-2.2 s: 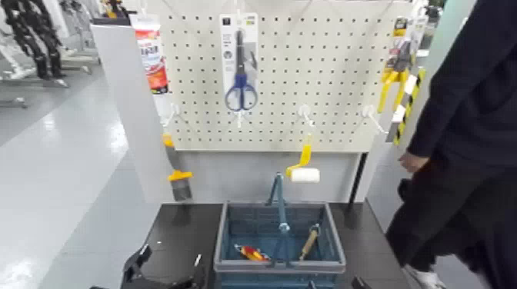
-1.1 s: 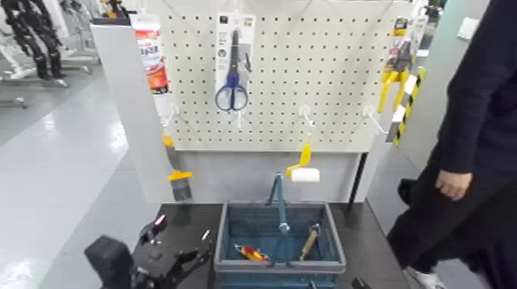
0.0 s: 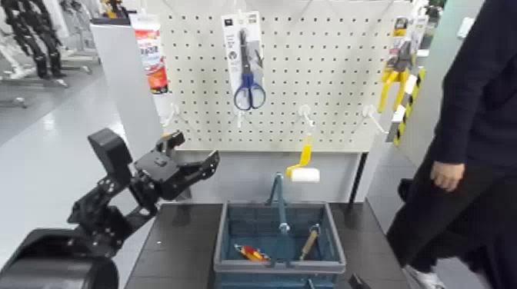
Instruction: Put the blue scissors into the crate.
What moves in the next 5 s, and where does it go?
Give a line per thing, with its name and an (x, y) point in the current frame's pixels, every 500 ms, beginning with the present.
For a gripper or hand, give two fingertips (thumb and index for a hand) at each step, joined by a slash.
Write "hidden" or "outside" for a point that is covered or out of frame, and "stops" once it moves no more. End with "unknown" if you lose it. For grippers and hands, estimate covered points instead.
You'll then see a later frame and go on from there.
blue scissors in white card packaging: (245, 62) (234, 63) (239, 63) (243, 62) (244, 62) (243, 62) (237, 61) (238, 58) (238, 56) (246, 48) (255, 40)
human hand: (431, 178)/(437, 186) (429, 175)/(434, 183) (435, 179)/(440, 187) (436, 181)/(441, 188) (434, 179)/(439, 187) (431, 178)/(436, 186) (431, 178)/(436, 186) (433, 178)/(438, 186) (432, 178)/(438, 186) (433, 183)/(438, 191) (434, 188)/(439, 196)
robot's left gripper: (182, 137)/(216, 155) (186, 115)/(217, 133) (192, 100)/(221, 118) (202, 82)/(229, 101) (213, 72)/(237, 91) (218, 61)/(242, 81) (227, 58)/(243, 72) (238, 60)/(239, 61) (238, 58)/(239, 58) (242, 49)/(243, 50) (255, 34)/(256, 35)

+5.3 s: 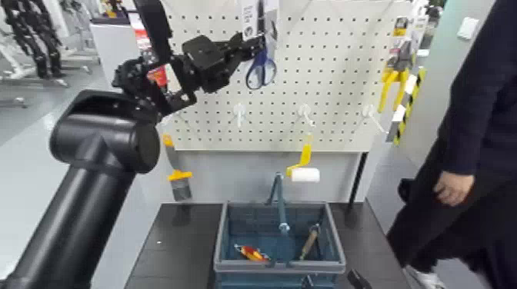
blue scissors in white card packaging: (260, 36) (260, 60) (257, 100) (255, 143) (254, 181) (253, 194) (252, 206) (251, 221) (257, 242) (258, 247) (258, 247)
human hand: (435, 191)/(439, 199) (443, 200)/(445, 212) (452, 206)/(452, 219) (450, 201)/(452, 212) (442, 191)/(448, 199) (440, 188)/(446, 196) (438, 185)/(443, 192) stops
robot's left gripper: (260, 39)/(261, 39) (262, 61)/(263, 62) (258, 105)/(258, 106) (254, 148)/(255, 148) (255, 180)/(255, 181) (251, 200)/(252, 200) (251, 212)/(252, 212) (250, 214)/(252, 216) (240, 209)/(255, 220) (231, 207)/(253, 224) (216, 192)/(246, 213)

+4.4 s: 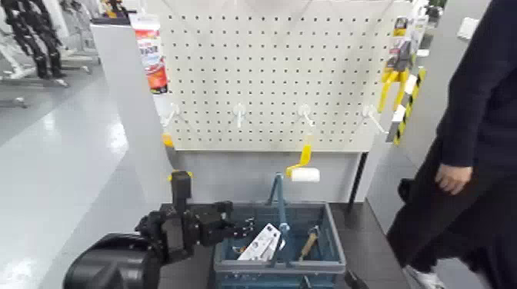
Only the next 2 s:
human hand: (436, 180)/(441, 187) (437, 182)/(442, 190) (440, 185)/(445, 192) (485, 186)/(490, 196) outside
robot's left gripper: (232, 207)/(253, 224) (221, 195)/(249, 215) (188, 199)/(227, 215) (161, 235)/(209, 247) (152, 261)/(203, 270)

